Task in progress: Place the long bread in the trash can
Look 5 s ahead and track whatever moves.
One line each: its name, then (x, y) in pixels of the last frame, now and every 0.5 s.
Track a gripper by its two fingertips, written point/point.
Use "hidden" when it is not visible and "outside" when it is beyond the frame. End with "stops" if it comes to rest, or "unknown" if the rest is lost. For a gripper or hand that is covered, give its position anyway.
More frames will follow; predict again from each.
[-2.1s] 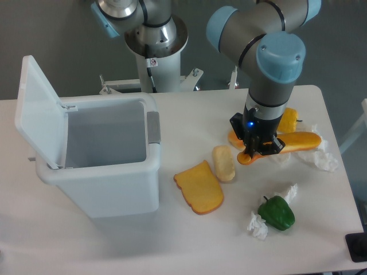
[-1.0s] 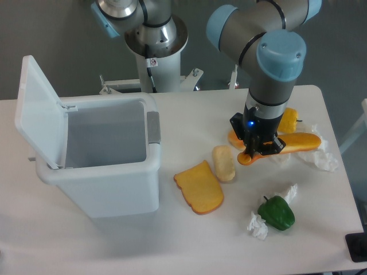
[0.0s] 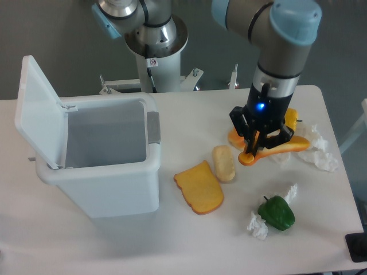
long orange bread: (274, 150) (258, 138) (231, 120) (201, 94) (175, 72) (156, 61) (144, 56) (133, 60) (121, 71) (108, 83) (102, 95)
gripper: (251, 154)/(251, 153) (248, 139)/(247, 139) (216, 116)/(215, 116) (192, 80)/(191, 80) (163, 50)/(162, 49) (143, 38)/(141, 37) (135, 30)/(134, 29) (124, 30)/(122, 29) (108, 43)/(106, 42) (93, 63)/(91, 62) (87, 82)/(84, 80)

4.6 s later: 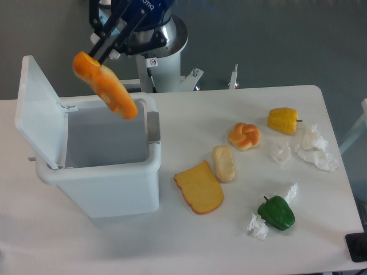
long orange bread: (105, 85) (101, 98) (99, 108) (99, 115) (100, 120) (100, 124) (101, 126) (104, 128) (98, 135) (95, 152) (92, 165)
gripper: (91, 67)/(89, 65) (87, 86)/(83, 84) (89, 97)/(85, 94) (90, 105)/(85, 101) (89, 115)/(84, 111) (90, 118)/(85, 114) (92, 122)/(87, 117) (96, 125)/(90, 121) (101, 129)/(89, 120) (102, 128)/(87, 116) (123, 126)/(99, 109)

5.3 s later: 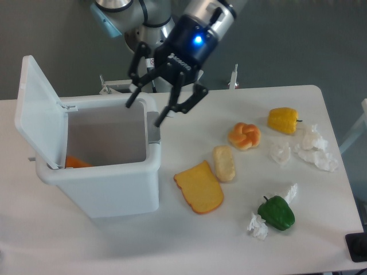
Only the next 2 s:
gripper: (159, 124)/(128, 104) (213, 123)/(171, 103) (252, 120)/(210, 109) (277, 117)/(235, 114) (288, 113)/(247, 110)

